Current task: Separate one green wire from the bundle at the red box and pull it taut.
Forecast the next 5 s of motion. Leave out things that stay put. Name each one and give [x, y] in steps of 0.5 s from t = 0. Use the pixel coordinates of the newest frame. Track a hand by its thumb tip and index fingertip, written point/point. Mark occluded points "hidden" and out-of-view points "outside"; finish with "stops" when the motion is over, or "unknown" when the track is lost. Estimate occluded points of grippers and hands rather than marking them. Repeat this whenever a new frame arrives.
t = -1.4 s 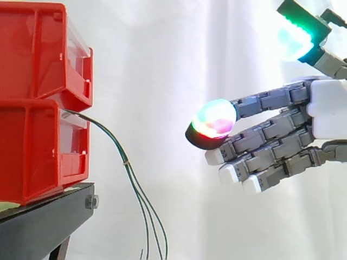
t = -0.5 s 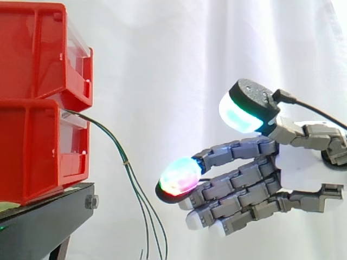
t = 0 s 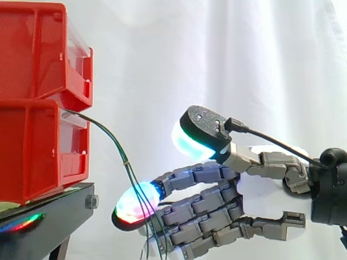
single green wire: [129, 171] [135, 171] [141, 171] [153, 169] [177, 159] [176, 154] [176, 150] [177, 147] [179, 144] [182, 141] [186, 139]
tied green wire bundle: [129, 167] [134, 167] [139, 167] [151, 165] [172, 155] [173, 151] [177, 148] [181, 145] [185, 143] [188, 141] [191, 140]
five-fingered robot hand: [177, 132]/[121, 209] [169, 128]/[115, 205] [162, 123]/[108, 201] [155, 121]/[112, 192] [148, 120]/[134, 164] [141, 112]/[131, 158] [140, 111]/[130, 153] [138, 110]/[128, 147] [139, 110]/[131, 144] [142, 111]/[137, 143] [146, 111]/[143, 141]

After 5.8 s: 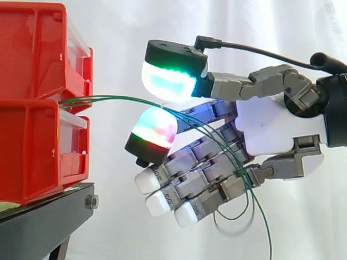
single green wire: [185, 120] [188, 109] [188, 108] [189, 108] [190, 107] [194, 105] [194, 104] [194, 106] [194, 108] [200, 141] [198, 151]
tied green wire bundle: [200, 122] [202, 116] [200, 117] [199, 118] [190, 125] [155, 157] [144, 167] [134, 165] [136, 165] [138, 167] [134, 168]
five-fingered robot hand: [148, 81]/[149, 121] [152, 86]/[153, 114] [153, 88]/[154, 115] [154, 89]/[155, 116] [157, 95]/[156, 117] [169, 113]/[158, 114] [157, 74]/[159, 112] [156, 84]/[159, 111] [156, 87]/[159, 113] [164, 122]/[166, 148] [164, 129]/[163, 155]

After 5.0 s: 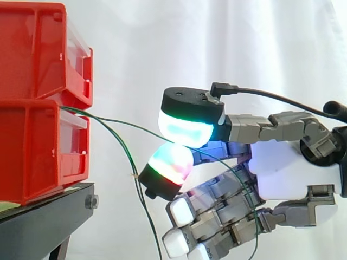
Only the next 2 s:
single green wire: [198, 151] [191, 182] stops
five-fingered robot hand: [164, 129]/[163, 155] [179, 168]/[178, 194] stops

